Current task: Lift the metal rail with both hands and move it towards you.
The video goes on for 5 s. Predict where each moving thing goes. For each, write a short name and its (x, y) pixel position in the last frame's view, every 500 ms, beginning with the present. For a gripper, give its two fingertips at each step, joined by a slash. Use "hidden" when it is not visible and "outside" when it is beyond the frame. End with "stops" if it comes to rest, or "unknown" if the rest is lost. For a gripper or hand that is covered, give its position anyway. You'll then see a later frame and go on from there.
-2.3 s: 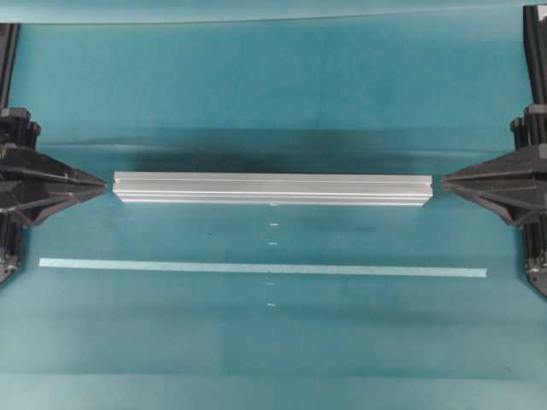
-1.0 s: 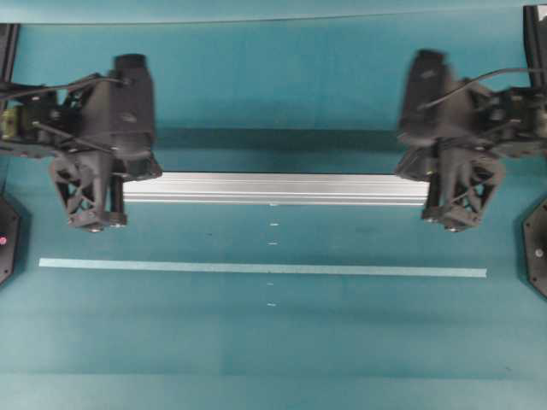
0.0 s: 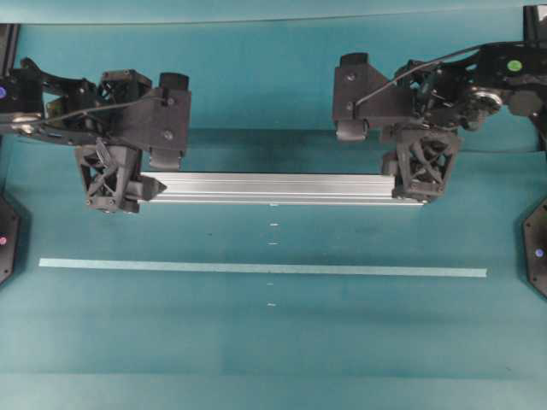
silver metal rail: (273, 188) (273, 188) (273, 188) (273, 188) (273, 188) (273, 188) (273, 188) (273, 186) (273, 185) (271, 181) (274, 170)
robot's left gripper: (189, 139)/(181, 192) (197, 144)/(189, 201) (201, 152)/(195, 207) (196, 159)/(191, 213) (200, 161)/(196, 213) (202, 162)/(200, 212) (198, 162)/(197, 212) (198, 163)/(196, 212) (198, 179)/(197, 197) (198, 177)/(197, 195) (188, 169)/(188, 189)
robot's right gripper: (377, 181)/(377, 148) (361, 195)/(362, 140) (364, 216)/(364, 164) (359, 220)/(359, 170) (361, 225)/(361, 176) (359, 221)/(361, 173) (359, 220)/(362, 173) (359, 220)/(361, 173) (358, 210)/(359, 190) (358, 208)/(359, 188) (373, 195)/(373, 173)

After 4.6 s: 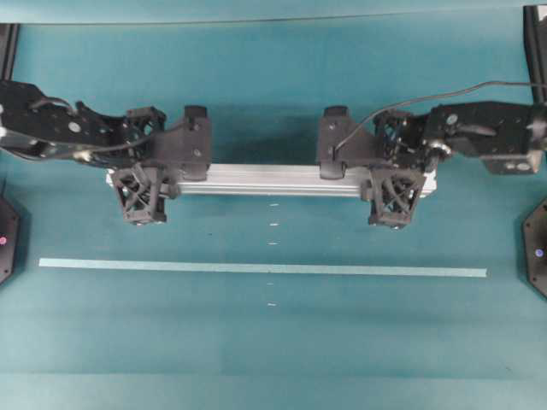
silver metal rail: (271, 179) (275, 167) (279, 165) (276, 175) (276, 192) (277, 216) (276, 230) (274, 242) (272, 247) stops
robot's left gripper: (195, 175)/(195, 193) (188, 166)/(187, 187) (182, 157)/(181, 180) (182, 164)/(182, 187) (184, 186)/(184, 209) (192, 209)/(192, 230) (191, 221)/(191, 241) (194, 229)/(194, 247) (192, 238)/(192, 256) stops
robot's right gripper: (359, 205)/(360, 186) (376, 189)/(376, 167) (392, 193)/(391, 168) (392, 195)/(391, 170) (386, 225)/(386, 201) (379, 248)/(380, 225) (370, 260)/(371, 238) (363, 268)/(364, 247) (360, 273)/(362, 252) stops

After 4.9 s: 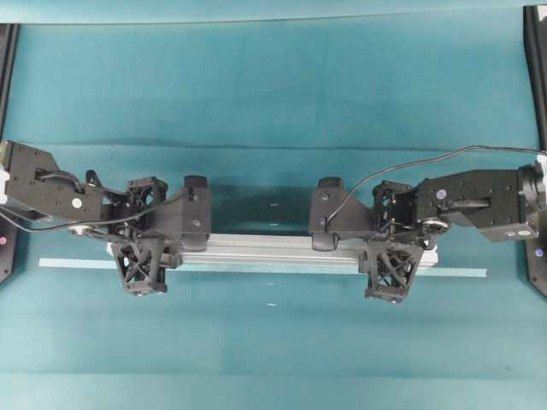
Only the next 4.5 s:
robot's left gripper: (193, 240)/(192, 259) (193, 240)/(192, 259) (193, 240)/(192, 259) (192, 226)/(193, 271) (193, 224)/(193, 275) (192, 213)/(192, 267) (196, 199)/(194, 258) (175, 184)/(171, 248) (155, 170)/(150, 238) (121, 147)/(113, 222)
robot's right gripper: (360, 274)/(361, 253) (358, 273)/(360, 253) (358, 272)/(360, 251) (356, 284)/(362, 235) (354, 284)/(362, 235) (345, 276)/(353, 225) (350, 262)/(355, 207) (371, 249)/(373, 190) (411, 242)/(410, 179) (439, 239)/(435, 174)

